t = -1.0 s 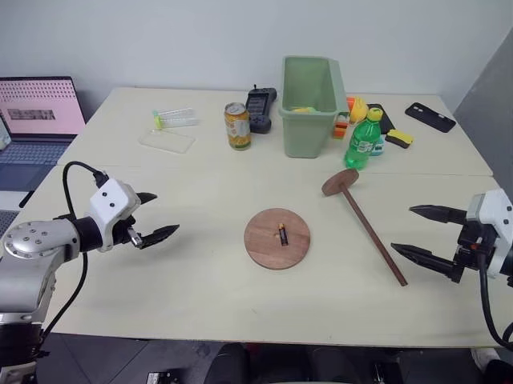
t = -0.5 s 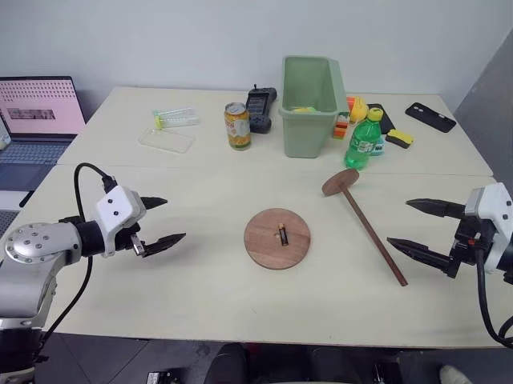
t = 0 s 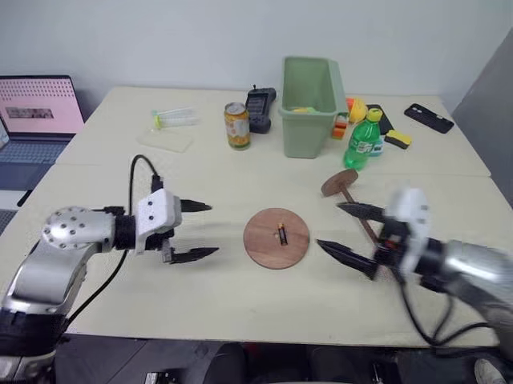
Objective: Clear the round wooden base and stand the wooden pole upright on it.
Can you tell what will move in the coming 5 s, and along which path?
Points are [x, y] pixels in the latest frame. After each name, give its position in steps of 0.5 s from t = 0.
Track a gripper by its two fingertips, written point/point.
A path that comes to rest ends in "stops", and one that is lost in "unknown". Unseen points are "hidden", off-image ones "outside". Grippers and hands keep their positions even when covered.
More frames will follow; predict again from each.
small black and copper battery: [283, 234] [281, 234] [280, 234] [312, 222] [400, 190] [422, 213] stops
left gripper: [212, 208]/[219, 249] [239, 218]/[239, 260] [240, 221]/[240, 263] [258, 212]/[261, 255] [305, 189]/[313, 231] [357, 186]/[366, 226] [354, 199]/[362, 240] [310, 185]/[316, 224] [283, 198]/[288, 237] [284, 202]/[290, 241] [289, 204]/[295, 244]
right gripper: [337, 205]/[316, 240] [293, 220]/[271, 244] [283, 226]/[269, 240] [311, 218]/[306, 220] [400, 189]/[395, 194] [421, 210]/[417, 214] [420, 214]/[411, 218] [437, 182]/[401, 200] [397, 185]/[372, 202] [372, 193]/[357, 206] [358, 201]/[351, 206]

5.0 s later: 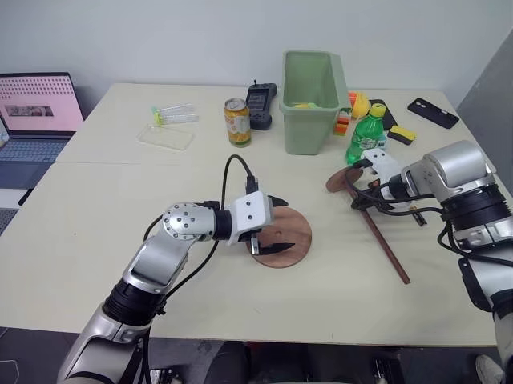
small black and copper battery: [418, 215] [418, 215] [415, 214] hidden [410, 212] [406, 213] stops
wooden pole with round disc top: [364, 215] [361, 200] [349, 165] [317, 95] [277, 142] [276, 158] [273, 163] [271, 164] [272, 167] stops
left gripper: [289, 204]/[295, 244] [290, 188]/[302, 229] [278, 175]/[291, 215] [243, 182]/[252, 222] [235, 202]/[240, 242] [230, 206]/[234, 246] stops
right gripper: [358, 201]/[351, 206] [355, 186]/[349, 191] [341, 159]/[335, 163] [308, 107]/[299, 114] [271, 154]/[263, 159] [271, 166]/[263, 170] [269, 170]/[261, 174] [267, 173]/[259, 177] [267, 175]/[260, 179] [267, 177]/[260, 181] [270, 185]/[258, 196]

